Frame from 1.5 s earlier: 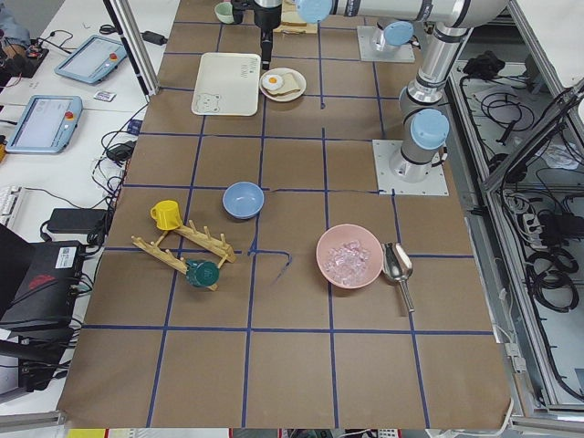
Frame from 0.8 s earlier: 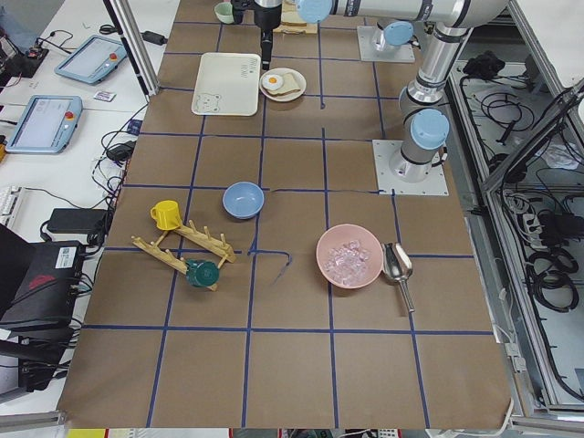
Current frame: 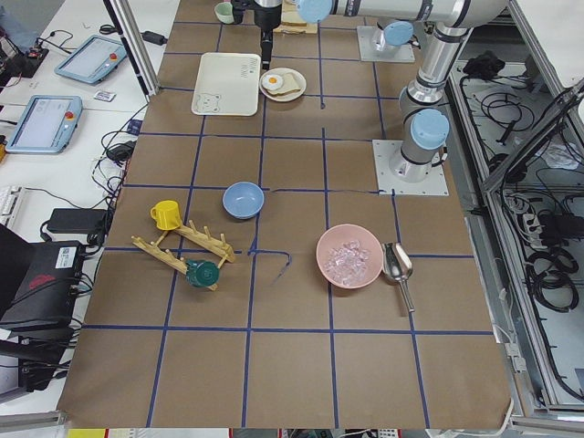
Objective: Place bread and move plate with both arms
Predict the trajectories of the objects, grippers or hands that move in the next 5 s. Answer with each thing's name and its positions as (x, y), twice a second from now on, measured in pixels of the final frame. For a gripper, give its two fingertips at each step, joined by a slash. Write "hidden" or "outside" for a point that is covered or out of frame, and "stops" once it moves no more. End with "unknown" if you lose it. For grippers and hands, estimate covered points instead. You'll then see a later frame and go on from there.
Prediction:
robot's right gripper: outside outside outside outside outside outside outside outside outside outside (274, 0)/outside

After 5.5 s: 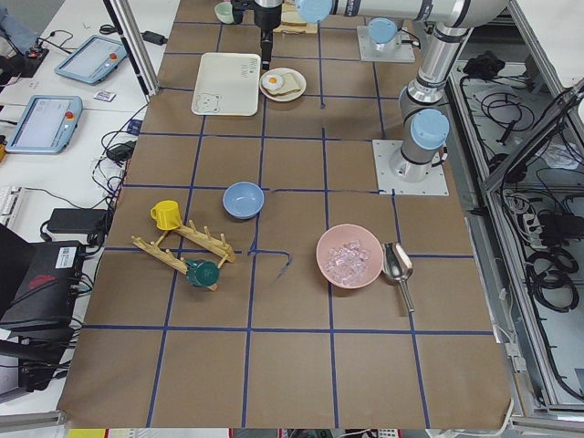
loose bread slice: (294, 17) (294, 17) (294, 17) (294, 17) (294, 17) (295, 14) (293, 7) (290, 9) (284, 28) (279, 47) (281, 66)
robot's right gripper: (276, 12)/(282, 4) (277, 20)/(284, 11) (280, 23)/(286, 15) (282, 25)/(287, 17) (284, 23)/(286, 20) (285, 20)/(285, 20) (283, 10)/(284, 9) outside (269, 12)/(270, 11) (267, 43)/(268, 43) (270, 62)/(271, 61)

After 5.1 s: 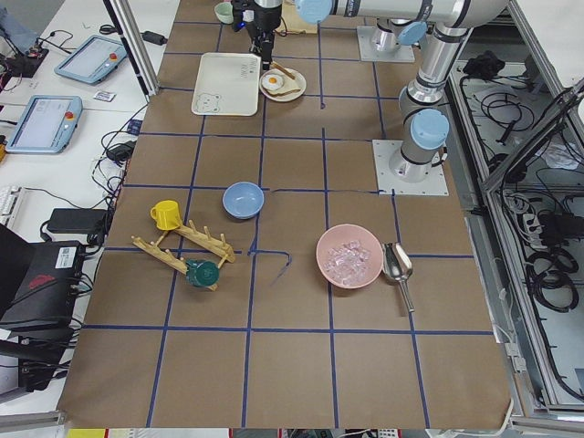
loose bread slice: (282, 70) (279, 73) (276, 76) (269, 79) stops
robot's left gripper: (266, 71)/(266, 53) (266, 71)/(266, 53) (266, 71)/(266, 53) (266, 71)/(266, 53) (266, 71)/(266, 53) (267, 72)/(267, 54) (274, 75)/(273, 56) (280, 84)/(276, 64) (287, 102)/(281, 83) (291, 104)/(284, 87) (290, 108)/(282, 91)
robot's right gripper: (271, 65)/(271, 64) (272, 70)/(273, 69) (265, 73)/(266, 72) (260, 78)/(269, 68) (259, 71)/(271, 59) (252, 42)/(264, 30) (261, 19)/(271, 8) (263, 14)/(273, 1) stops

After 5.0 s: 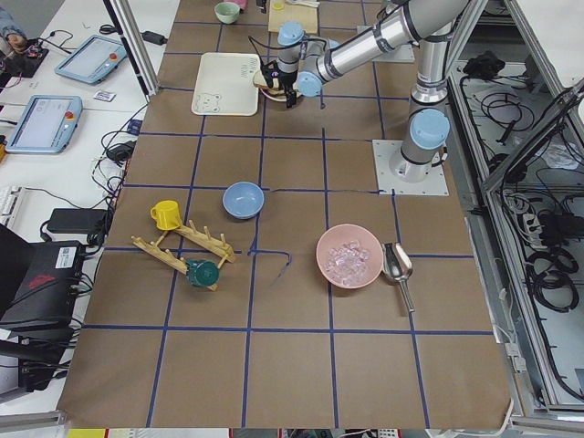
loose bread slice: (269, 79) (269, 79) (269, 79) (269, 79) (269, 79) (269, 78) (268, 77) (267, 74) (262, 68) (257, 61) (234, 49)
round cream plate: (283, 84) (283, 84) (283, 84) (283, 84) (283, 83) (282, 82) (282, 81) (280, 78) (276, 73) (272, 67) (248, 55)
bread slice with fried egg: (282, 84) (282, 84) (282, 84) (282, 84) (282, 83) (282, 82) (281, 81) (279, 78) (275, 73) (271, 67) (247, 55)
robot's left gripper: (290, 108)/(282, 91) (291, 110)/(284, 94) (292, 111)/(284, 95) (292, 111)/(284, 95) (293, 112)/(285, 97) (292, 107)/(287, 97) (291, 100)/(291, 99) (290, 95)/(290, 94) (288, 87)/(288, 87) (282, 83)/(282, 82) (261, 74)/(260, 73)
robot's right gripper: (264, 14)/(273, 1) (263, 13)/outside (269, 0)/outside outside outside outside outside outside outside outside outside

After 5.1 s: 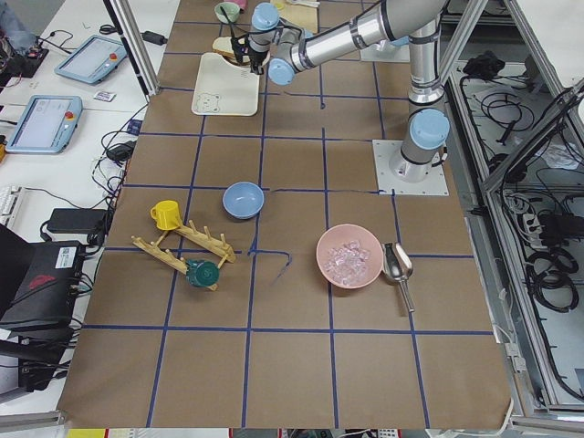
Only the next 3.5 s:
loose bread slice: (228, 47) (215, 57) (204, 67) (206, 71) (208, 75) stops
round cream plate: (242, 52) (229, 62) (217, 71) (220, 75) (222, 78) stops
bread slice with fried egg: (241, 52) (228, 62) (216, 71) (219, 75) (222, 78) stops
robot's left gripper: (254, 72)/(254, 71) (229, 78)/(229, 77) (226, 90)/(226, 89) (232, 96)/(232, 94) (233, 97)/(229, 83) (228, 88)/(226, 68) (238, 79)/(241, 62) (265, 70)/(268, 54)

